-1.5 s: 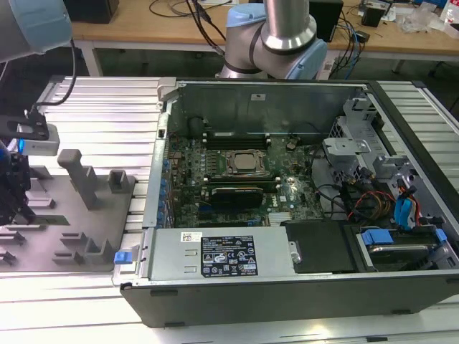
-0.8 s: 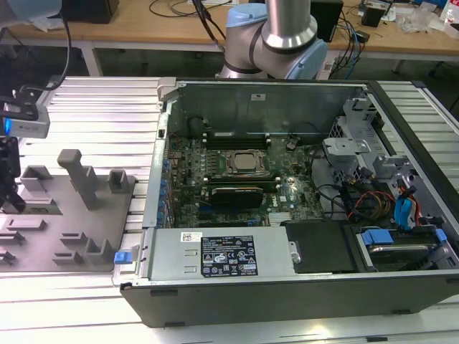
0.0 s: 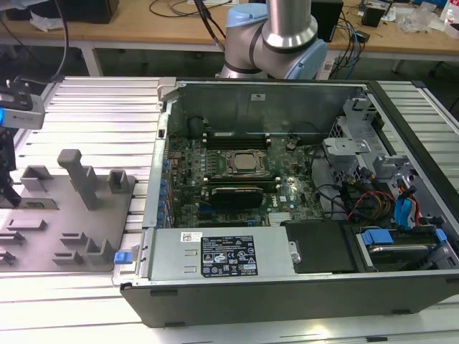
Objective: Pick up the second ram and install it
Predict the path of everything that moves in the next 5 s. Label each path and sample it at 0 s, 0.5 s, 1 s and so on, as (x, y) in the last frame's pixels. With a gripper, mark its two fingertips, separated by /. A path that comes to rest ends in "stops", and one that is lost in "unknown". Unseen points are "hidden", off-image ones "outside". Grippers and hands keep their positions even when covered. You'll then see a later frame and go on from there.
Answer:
green RAM stick: (16, 204) (11, 196) (7, 189) (3, 182) (1, 170) (5, 152) (8, 136) (11, 123) (3, 105) (0, 100) (7, 100)
black gripper: (13, 205)/(15, 201) outside outside outside outside outside (8, 139)/(10, 136) (14, 125)/(16, 122) (5, 108)/(7, 104) (2, 102)/(4, 99) (9, 102)/(11, 98)

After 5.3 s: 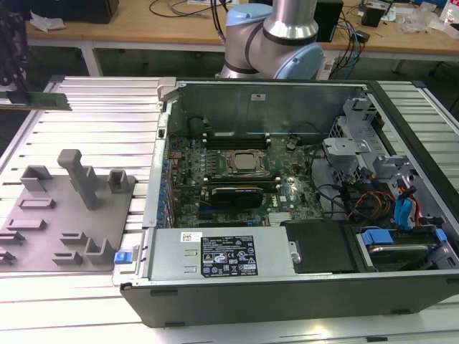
green RAM stick: (17, 100) (28, 100) (38, 100) (51, 100) (66, 100) (80, 100) (95, 100) (113, 100) (131, 100) (148, 101) (165, 101)
black gripper: (19, 102)/(22, 98) (31, 102)/(33, 98) (40, 102)/(42, 99) (53, 102)/(55, 99) (68, 102)/(69, 99) (82, 102)/(83, 99) (97, 102)/(99, 99) (115, 103)/(116, 99) (133, 103)/(135, 99) (151, 103)/(152, 100) (167, 104)/(168, 100)

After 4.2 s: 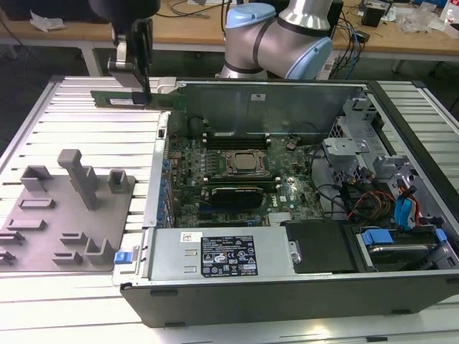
green RAM stick: (138, 100) (155, 101) (171, 101) (187, 101) (204, 102) (215, 103) (226, 104) (236, 105) (245, 107) (252, 109) (258, 113)
black gripper: (141, 103)/(142, 100) (157, 104)/(159, 100) (174, 104)/(175, 100) (191, 104)/(191, 101) (207, 105)/(208, 101) (219, 106)/(219, 102) (230, 107)/(231, 103) (240, 109)/(241, 105) (249, 110)/(250, 106) (257, 112)/(257, 108) (263, 116)/(263, 112)

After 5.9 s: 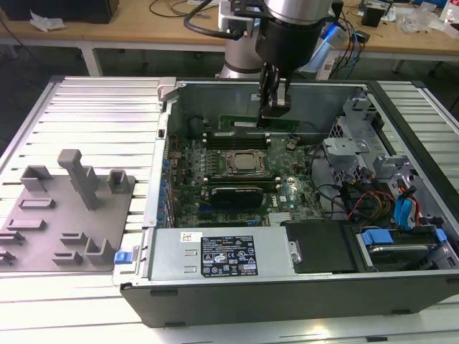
green RAM stick: (259, 123) (260, 127) (261, 130) (261, 134) (262, 137) (262, 140) (261, 144) (260, 147) (260, 151) (259, 155) (259, 158)
black gripper: (263, 126)/(263, 123) (264, 130)/(264, 126) (265, 133)/(265, 129) (266, 136)/(266, 133) (267, 140)/(267, 136) (267, 143)/(267, 140) (266, 146)/(266, 143) (265, 150)/(265, 146) (264, 153)/(264, 150) (264, 157)/(264, 153) (263, 161)/(263, 157)

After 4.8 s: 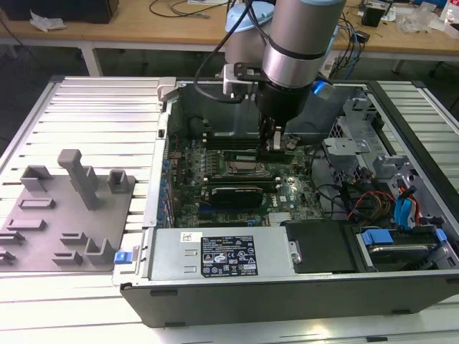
green RAM stick: (259, 157) (258, 161) (257, 165) (257, 168) (254, 172) (249, 173) (246, 174) (244, 175) stops
black gripper: (263, 159)/(263, 156) (262, 163)/(262, 159) (261, 167)/(261, 163) (260, 170)/(260, 167) (257, 173)/(257, 170) (252, 174)/(252, 171) (249, 175)/(249, 171) (247, 176)/(247, 172) stops

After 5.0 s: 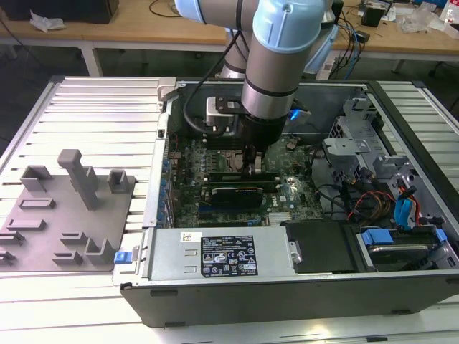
black gripper: (247, 178)/(247, 175) (247, 175)/(247, 171) (247, 172)/(247, 168) (248, 168)/(248, 165) (249, 166)/(249, 163) (256, 170)/(256, 167) (265, 173)/(265, 171) (265, 174)/(265, 171) (258, 174)/(258, 171) (241, 175)/(241, 172) (228, 175)/(228, 172)

